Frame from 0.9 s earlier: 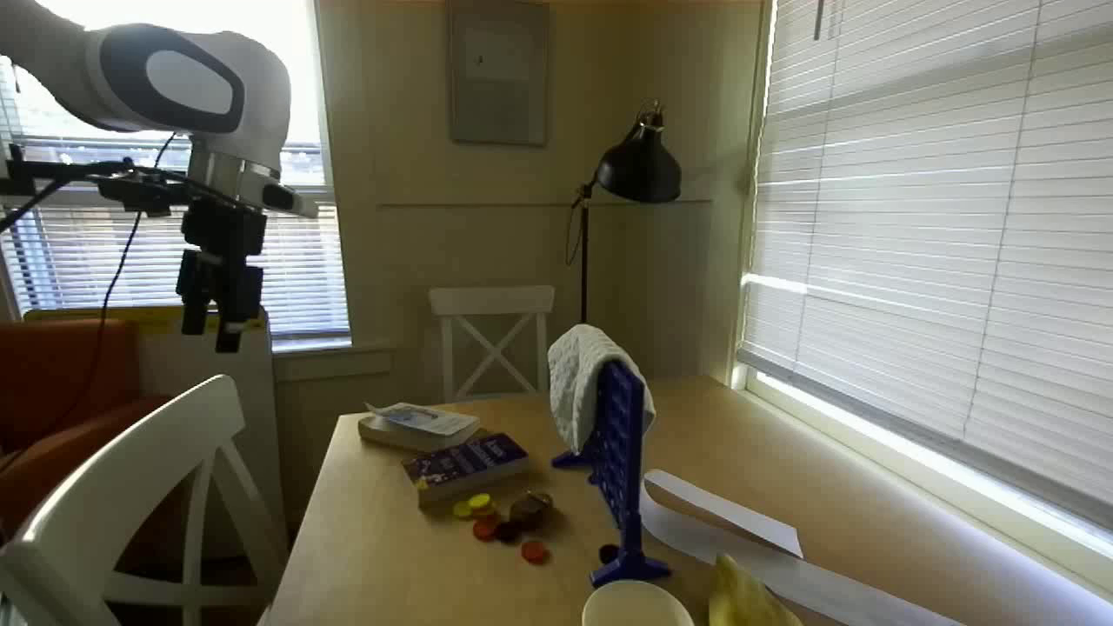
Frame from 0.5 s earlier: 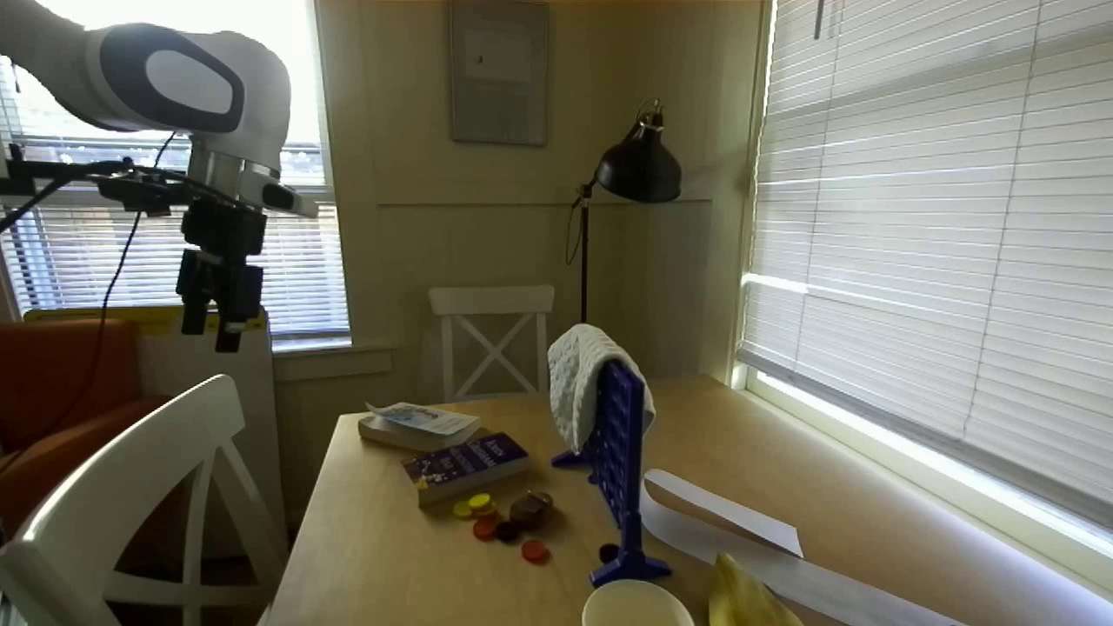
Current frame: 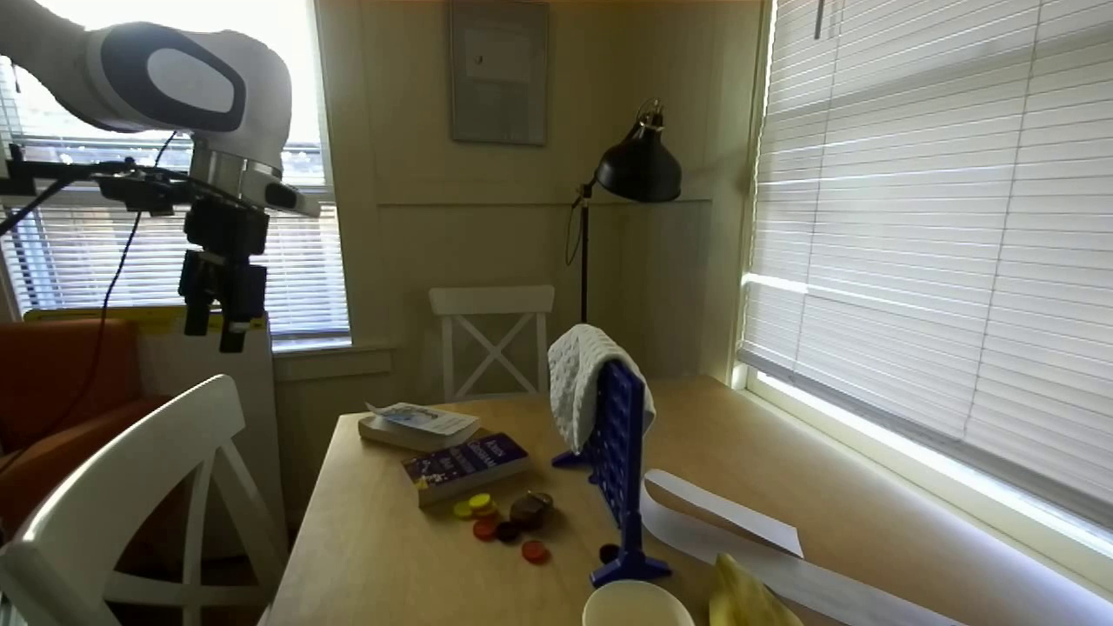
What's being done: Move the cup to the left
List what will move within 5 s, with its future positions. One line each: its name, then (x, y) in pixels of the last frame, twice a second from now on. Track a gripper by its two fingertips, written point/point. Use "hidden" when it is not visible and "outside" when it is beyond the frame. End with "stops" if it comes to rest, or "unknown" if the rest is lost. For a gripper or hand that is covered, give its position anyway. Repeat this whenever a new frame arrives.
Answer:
patterned paper cup: (637, 612) (637, 612) (637, 612) (637, 612) (637, 612) (637, 612) (637, 612) (652, 601) (566, 518) (461, 407) (415, 371)
gripper: (231, 351)/(199, 337) (315, 353)/(276, 336) (455, 415)/(413, 384) (555, 509)/(513, 461) (576, 583)/(545, 519) (618, 594)/(591, 542) (624, 606)/(611, 581) (633, 581)/(631, 579) (551, 464)/(549, 464) (431, 361)/(429, 361) (380, 334)/(378, 335)

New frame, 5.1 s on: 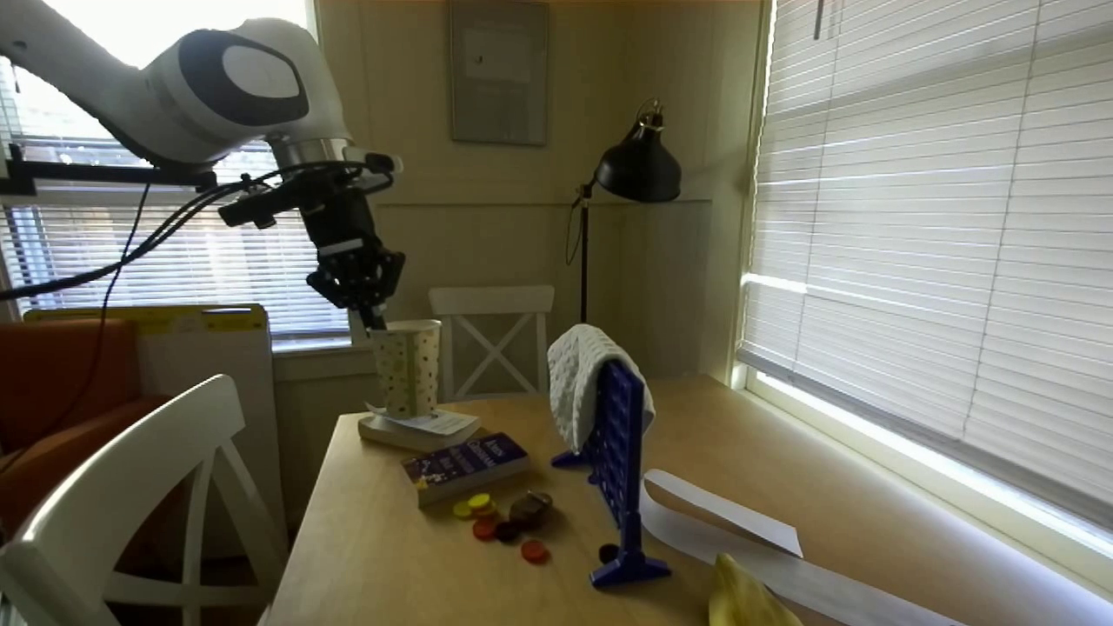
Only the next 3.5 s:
patterned paper cup: (407, 367) (431, 372) (471, 359) (498, 364) (510, 386) (509, 395) stops
gripper: (381, 335)/(379, 335) (405, 346)/(402, 346) (447, 336)/(445, 336) (480, 342)/(478, 342) (490, 367)/(489, 367) (490, 377)/(489, 377) (490, 384)/(484, 385) (488, 341)/(459, 347)

